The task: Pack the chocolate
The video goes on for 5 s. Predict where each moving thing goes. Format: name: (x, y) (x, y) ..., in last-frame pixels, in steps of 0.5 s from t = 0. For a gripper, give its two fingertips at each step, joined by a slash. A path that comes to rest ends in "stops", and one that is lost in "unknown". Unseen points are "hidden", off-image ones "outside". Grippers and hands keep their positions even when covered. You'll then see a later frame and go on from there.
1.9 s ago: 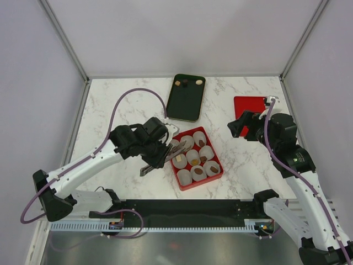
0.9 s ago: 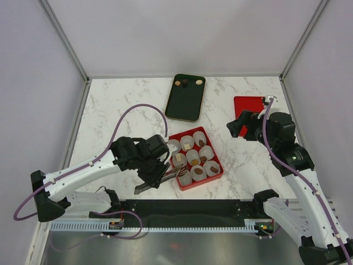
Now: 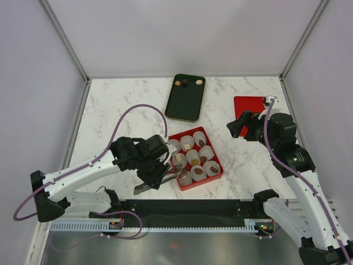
metal tongs: (161, 180) (161, 174) (150, 142) (139, 112) (142, 119) (143, 124) stops
red square lid: (254, 116) (254, 116) (254, 116) (254, 116) (254, 116) (254, 116) (255, 117) (255, 117) (255, 117) (255, 117) (242, 105)
robot's left gripper: (152, 182)/(158, 187) (153, 176)/(159, 181) (149, 134)/(157, 136) (136, 119)/(143, 119) (138, 125)/(146, 125) (134, 130)/(150, 129) (135, 127)/(152, 125) (133, 134)/(149, 136) (136, 142)/(151, 145) (138, 143)/(152, 146) (146, 141)/(158, 144)
robot's right gripper: (228, 124)/(246, 125) (228, 124)/(246, 125) (229, 124)/(246, 125) (227, 129)/(245, 129) (227, 131)/(244, 131) (226, 131)/(243, 132) (225, 115)/(243, 118) (236, 105)/(245, 107) (236, 118)/(242, 118) (236, 118)/(236, 118) (233, 100)/(233, 100)

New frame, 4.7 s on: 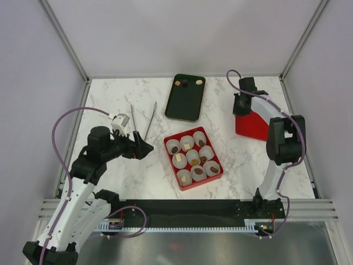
red square lid: (255, 118) (233, 97) (219, 67) (213, 57) (213, 60) (212, 68) (214, 74) (221, 79) (225, 87) (217, 101) (197, 124)
robot's left gripper: (139, 144)/(152, 147) (156, 126)/(165, 128) (177, 91)/(177, 91) (190, 76)/(185, 77) (212, 79)/(206, 80) (215, 81)/(209, 78) (212, 79)/(207, 74) (206, 78)/(205, 75) (209, 82)/(208, 81) (181, 94)/(179, 91) (149, 101)/(154, 98)
robot's right gripper: (237, 115)/(237, 115) (225, 94)/(225, 94) (212, 71)/(212, 71) (212, 62)/(212, 62) (216, 67)/(216, 67) (212, 75)/(212, 75) (223, 76)/(223, 76) (235, 74)/(235, 75) (237, 85)/(237, 86) (234, 88)/(234, 89) (200, 117)/(201, 118)

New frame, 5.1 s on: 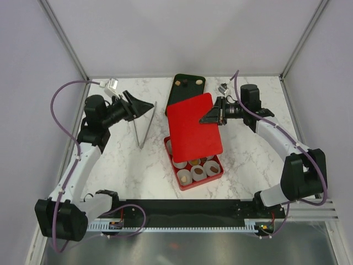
red square lid: (194, 128) (189, 148) (189, 152) (189, 152) (190, 151) (190, 151) (191, 152) (193, 153) stops
robot's left gripper: (147, 107)/(153, 105) (147, 140)/(154, 138) (153, 153)/(158, 152) (160, 162)/(160, 162) (166, 165)/(166, 165) (170, 166)/(170, 166) (170, 167)/(170, 167) (172, 166)/(172, 166) (173, 166)/(173, 166) (166, 160)/(170, 160) (165, 159)/(171, 157)
robot's right gripper: (200, 121)/(200, 122) (191, 140)/(192, 141) (191, 144)/(192, 145) (191, 144)/(192, 144) (192, 142)/(192, 143) (192, 143)/(193, 143) (194, 143)/(196, 144) (202, 131)/(209, 134) (209, 129)/(220, 132) (211, 142)/(219, 143) (211, 140)/(220, 142)

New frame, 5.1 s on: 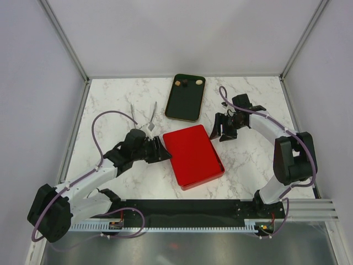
red square lid: (192, 155) (193, 154) (194, 155) (196, 156) stops
robot's left gripper: (165, 157)/(171, 156) (167, 158)/(171, 157) (171, 159)/(173, 158) (170, 158)/(176, 157) (170, 126)/(177, 126) (173, 134)/(179, 133) (180, 134)/(183, 134) (181, 135)/(184, 135) (169, 121)/(177, 121) (166, 160)/(172, 159) (170, 158)/(175, 157)
robot's right gripper: (211, 138)/(220, 140) (210, 134)/(220, 136) (211, 138)/(222, 140) (213, 139)/(224, 142) (222, 138)/(234, 146) (217, 143)/(230, 149) (215, 144)/(227, 148) (213, 146)/(224, 149) (212, 150)/(222, 152) (212, 152)/(221, 155) (210, 148)/(218, 152)

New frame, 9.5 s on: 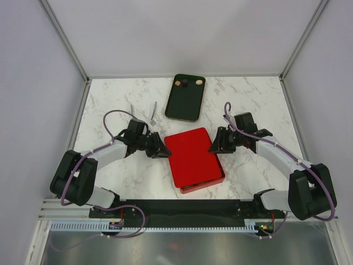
red square lid: (193, 157) (194, 159) (197, 161) (199, 163) (201, 164) (202, 161) stops
robot's left gripper: (169, 155)/(171, 154) (170, 157)/(172, 156) (174, 160)/(175, 159) (173, 160)/(175, 160) (177, 163)/(179, 162) (178, 159)/(180, 158) (174, 159)/(179, 158) (171, 160)/(178, 158) (174, 160)/(179, 159) (175, 165)/(181, 163) (176, 166)/(181, 164)
robot's right gripper: (208, 151)/(214, 152) (209, 150)/(214, 151) (208, 148)/(213, 148) (214, 149)/(224, 150) (215, 162)/(225, 163) (215, 156)/(221, 158) (214, 155)/(220, 157) (214, 159)/(223, 162) (216, 159)/(222, 161) stops

